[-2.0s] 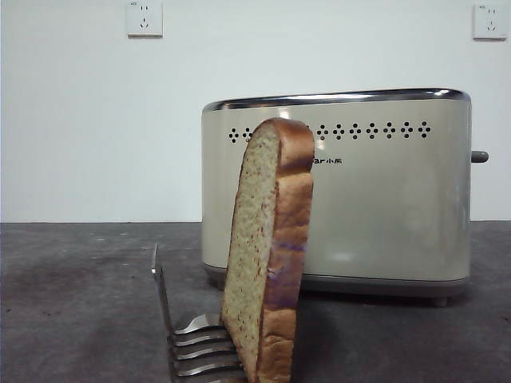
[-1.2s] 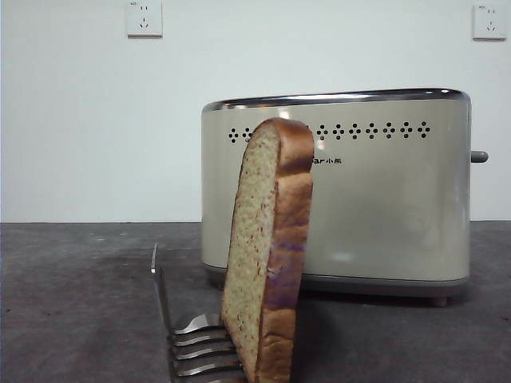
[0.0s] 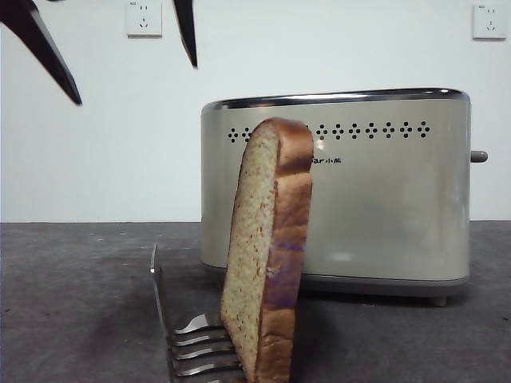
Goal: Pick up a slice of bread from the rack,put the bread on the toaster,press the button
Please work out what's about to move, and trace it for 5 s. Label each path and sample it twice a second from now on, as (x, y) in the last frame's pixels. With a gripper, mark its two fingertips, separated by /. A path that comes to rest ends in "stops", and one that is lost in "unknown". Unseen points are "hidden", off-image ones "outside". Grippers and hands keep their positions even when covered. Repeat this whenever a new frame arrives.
slice of bread: (266, 246) (266, 246) (266, 246) (266, 246) (262, 246) (246, 244) (233, 243) (207, 184) (209, 72) hidden (251, 0)
black robot gripper: (80, 105)/(196, 68) (163, 82)/(282, 39) (162, 77)/(308, 31) (198, 132)/(338, 91) (202, 168)/(326, 141) (198, 165)/(261, 147) (209, 162)/(233, 155) (197, 112)/(215, 108) outside outside outside

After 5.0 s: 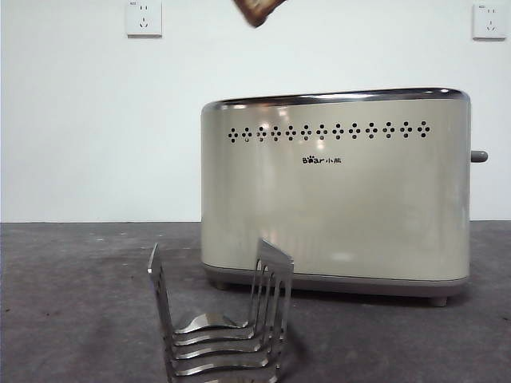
slice of bread: (250, 0) (289, 0) (303, 17) (309, 50) (314, 81) (332, 90) (331, 98) (331, 111) stops
black robot gripper: outside outside outside outside (310, 41)/(315, 45) (335, 52)/(339, 54) (332, 41)/(336, 42) (328, 21)/(331, 19) outside (464, 97)/(467, 99) (478, 112)/(480, 115)

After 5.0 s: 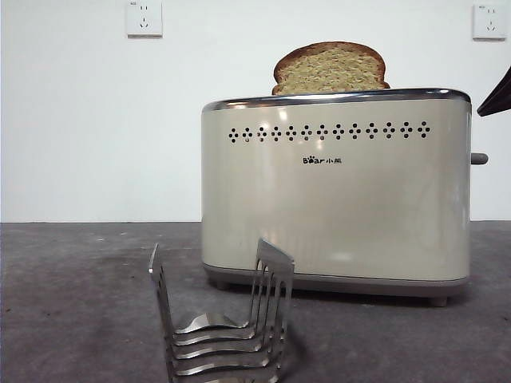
slice of bread: (331, 111) (331, 116) (331, 143) (331, 158) (331, 162) (331, 156) (331, 142) (331, 118) (331, 113) stops
gray toaster lever: (479, 159) (479, 165) (478, 189) (477, 212) (477, 217) (478, 208) (478, 186) (479, 164) stops
black robot gripper: (478, 113)/(481, 116) (473, 154)/(475, 158) (469, 178)/(472, 182) (466, 200)/(469, 204) (467, 205)/(469, 209) (469, 197)/(471, 201) (473, 176)/(476, 179) outside outside outside outside

